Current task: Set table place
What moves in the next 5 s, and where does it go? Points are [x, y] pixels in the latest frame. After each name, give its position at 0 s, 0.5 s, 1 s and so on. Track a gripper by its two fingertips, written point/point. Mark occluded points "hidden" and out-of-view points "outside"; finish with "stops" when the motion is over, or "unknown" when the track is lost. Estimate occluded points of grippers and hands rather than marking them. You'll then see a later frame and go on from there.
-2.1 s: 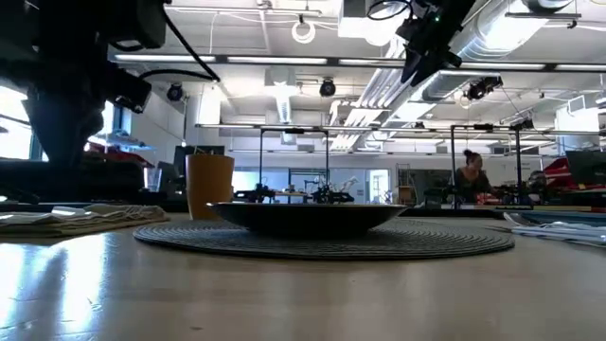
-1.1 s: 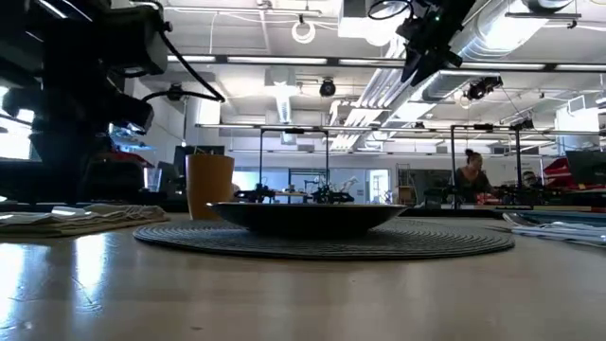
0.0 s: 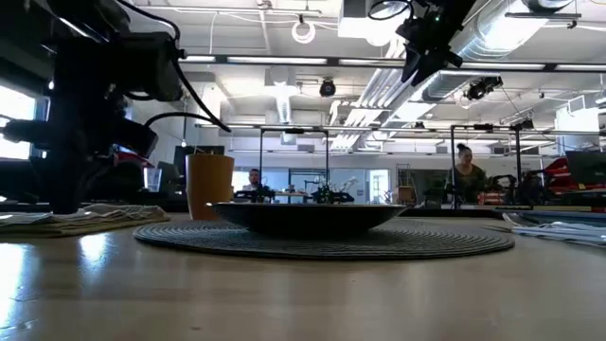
left gripper: [68, 213]/[59, 213] [71, 217]/[60, 217] [49, 218]/[37, 218] [48, 217]/[36, 217] [52, 216]/[40, 216] [61, 216]/[49, 216] [72, 215]/[61, 215] [86, 199]/[76, 199] [100, 172]/[93, 173] [115, 145]/[109, 146] outside

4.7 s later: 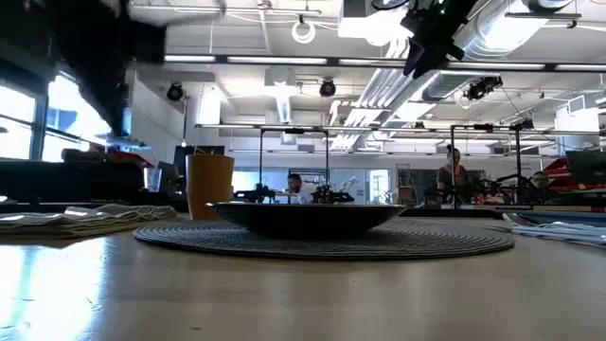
left gripper: [121, 134]/[116, 135] outside outside outside [171, 2]/[170, 9] [181, 12]/[179, 33] [188, 22]/[186, 43] [196, 32]/[193, 53] [197, 37]/[195, 58] [191, 35]/[189, 57] [181, 36]/[181, 59]

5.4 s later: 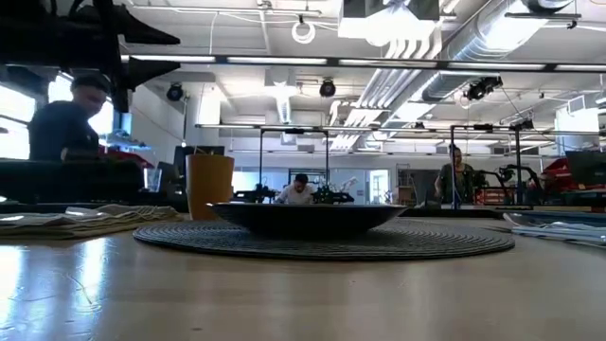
left gripper: [181, 42]/[181, 65] [177, 60]/[179, 81] [166, 76]/[172, 99] [150, 115]/[157, 134] [145, 145]/[152, 167] [178, 98]/[177, 117] [174, 110]/[170, 125] [163, 152]/[155, 166] [167, 132]/[160, 146] [165, 107]/[159, 115] [158, 89]/[152, 98]

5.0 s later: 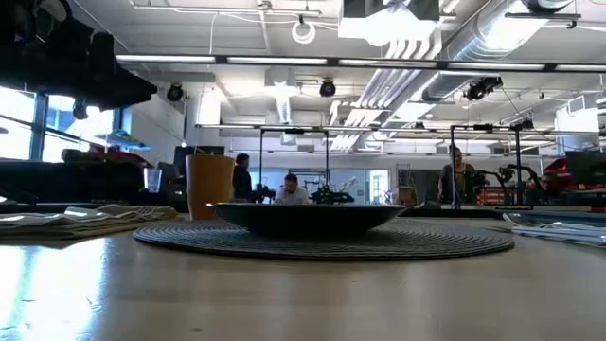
left gripper: [158, 89]/[152, 98] [161, 84]/[159, 96] [155, 72]/[158, 87] [147, 58]/[155, 76] [144, 53]/[153, 71] stops
right gripper: outside outside outside [460, 37]/[474, 45] [461, 27]/[472, 42] [464, 11]/[465, 34] [446, 52]/[449, 73] [438, 60]/[439, 82] [447, 65]/[448, 87] [449, 67]/[448, 92] [452, 73]/[453, 97]

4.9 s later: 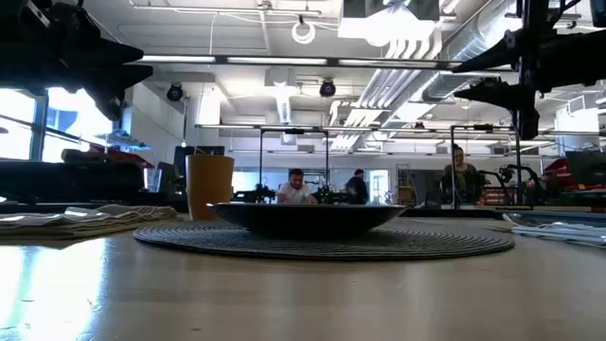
right gripper: [452, 71]/[454, 95] [453, 80]/[453, 104] [463, 113]/[464, 137] [465, 118]/[466, 138] [464, 114]/[465, 130] [462, 110]/[464, 122] [457, 104]/[460, 118] [451, 97]/[455, 115] [451, 88]/[453, 107] [456, 76]/[455, 95] [460, 64]/[456, 83]

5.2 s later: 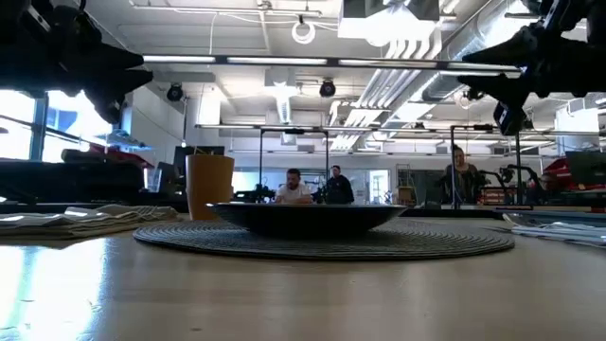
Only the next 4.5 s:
left gripper: [144, 60]/[153, 76] [144, 63]/[153, 79] [144, 63]/[153, 80] [144, 63]/[153, 80] [144, 63]/[153, 80] [147, 71]/[156, 86] [150, 79]/[158, 93] [150, 75]/[158, 90] [150, 71]/[158, 86] [150, 69]/[158, 84]
right gripper: [462, 59]/[456, 79] [464, 117]/[463, 134] [464, 130]/[464, 146] [464, 130]/[464, 146] [464, 130]/[464, 146] [464, 130]/[464, 146] [464, 130]/[464, 146] [469, 117]/[466, 136] [473, 105]/[468, 125] [478, 82]/[471, 103]

